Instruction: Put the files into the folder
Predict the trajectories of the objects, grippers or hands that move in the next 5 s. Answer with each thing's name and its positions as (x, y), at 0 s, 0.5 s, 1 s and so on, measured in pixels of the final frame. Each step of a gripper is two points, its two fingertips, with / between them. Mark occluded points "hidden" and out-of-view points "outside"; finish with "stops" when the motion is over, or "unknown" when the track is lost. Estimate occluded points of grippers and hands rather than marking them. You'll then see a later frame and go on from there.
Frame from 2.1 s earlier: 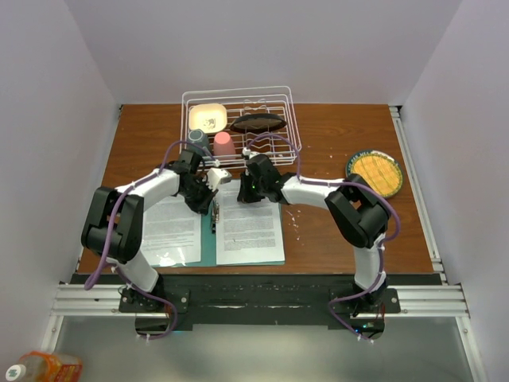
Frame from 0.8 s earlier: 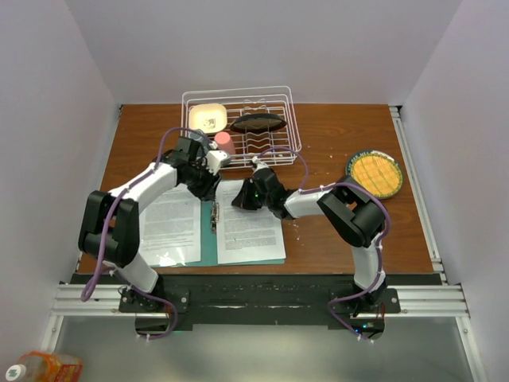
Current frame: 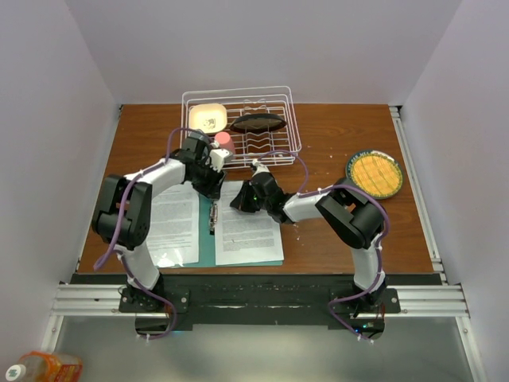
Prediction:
robot's left gripper: (212, 192)/(220, 197) (216, 195)/(217, 196) (215, 194)/(216, 195) (207, 191)/(223, 202) (211, 193)/(218, 197) (216, 196)/(217, 197) (214, 197)/(214, 197) (214, 204)/(215, 205) (219, 213)/(220, 214) (216, 195)/(216, 195) (219, 198)/(219, 198)

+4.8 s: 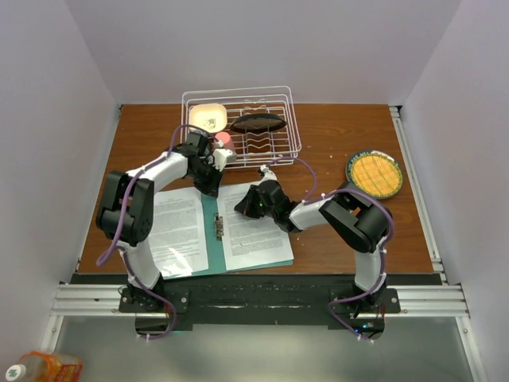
robot's right gripper: (236, 208)/(236, 208) (236, 208)/(236, 208) (231, 215)/(231, 215) (214, 210)/(214, 210) (209, 220)/(209, 220) (209, 224)/(209, 224) (210, 227)/(210, 227) (212, 230)/(212, 230) (212, 231)/(212, 231) (215, 228)/(215, 228) (217, 228)/(217, 228)

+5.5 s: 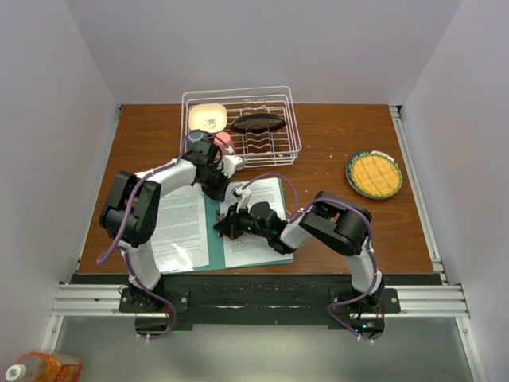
teal clip folder: (214, 225) (214, 225) (214, 225) (214, 224) (214, 223) (213, 222) (210, 223) (213, 222) (237, 218) (270, 220) (263, 217)
printed paper sheets: (255, 220) (255, 220) (255, 218) (254, 218) (254, 217) (254, 216) (250, 219) (255, 223) (278, 228) (305, 232) (293, 229)
robot's left gripper: (223, 200)/(223, 200) (223, 200)/(223, 200) (223, 199)/(223, 199) (222, 198)/(222, 198) (198, 166)/(211, 177) (154, 200)/(161, 203) (158, 208)/(160, 209) (162, 211)/(162, 211) (120, 124)/(148, 134) (120, 126)/(150, 133) (130, 137)/(157, 145)
robot's right gripper: (216, 229)/(216, 229) (215, 230)/(215, 230) (214, 237)/(214, 237) (212, 238)/(213, 238) (213, 238)/(227, 224) (198, 279)/(209, 252) (188, 277)/(197, 251) (180, 268)/(182, 265) (208, 248)/(208, 248) (261, 246)/(261, 246) (278, 237)/(278, 237)

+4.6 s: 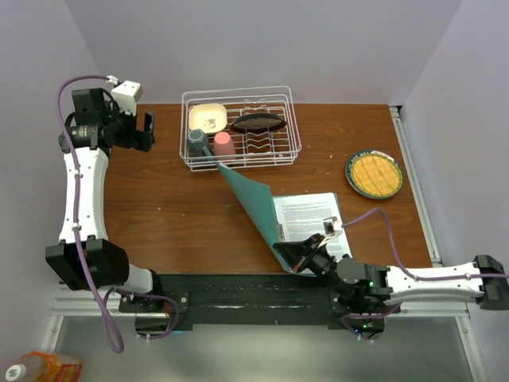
teal clip folder: (280, 223) (256, 215) (230, 220) (229, 228) (228, 233) (231, 231) (239, 225) (250, 216) (250, 216) (250, 216) (252, 211)
printed paper sheets: (311, 232) (287, 228) (242, 229) hidden hidden hidden hidden hidden hidden hidden hidden
robot's left gripper: (126, 133)/(154, 140) (132, 140)/(159, 147) (135, 144)/(161, 152) (137, 149)/(163, 158) (138, 152)/(163, 161) (136, 152)/(161, 161) (138, 154)/(163, 162) (157, 182)/(173, 192) (183, 211)/(193, 222) (190, 207)/(202, 219) (201, 198)/(213, 211)
robot's right gripper: (274, 245)/(274, 245) (261, 235)/(261, 235) (262, 240)/(262, 240) (261, 252)/(271, 251) (210, 266)/(224, 245) (182, 265)/(191, 244) (202, 212)/(219, 203) (229, 187)/(251, 181) (297, 192)/(316, 193) (300, 210)/(316, 213) (284, 221)/(299, 222)

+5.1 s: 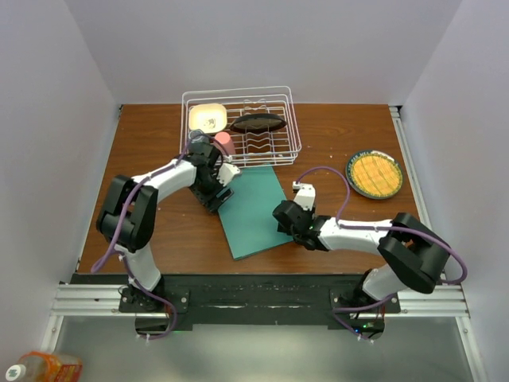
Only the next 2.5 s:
teal clip folder: (253, 210) (247, 210) (239, 214) stops
robot's left gripper: (203, 198)/(215, 212) (206, 195)/(217, 209) (206, 202)/(217, 216) (205, 186)/(220, 204) (185, 170)/(204, 190) unknown
robot's right gripper: (282, 222)/(298, 224) (273, 233)/(288, 234) (262, 245)/(278, 245) (266, 233)/(291, 230) (252, 219)/(278, 211) unknown

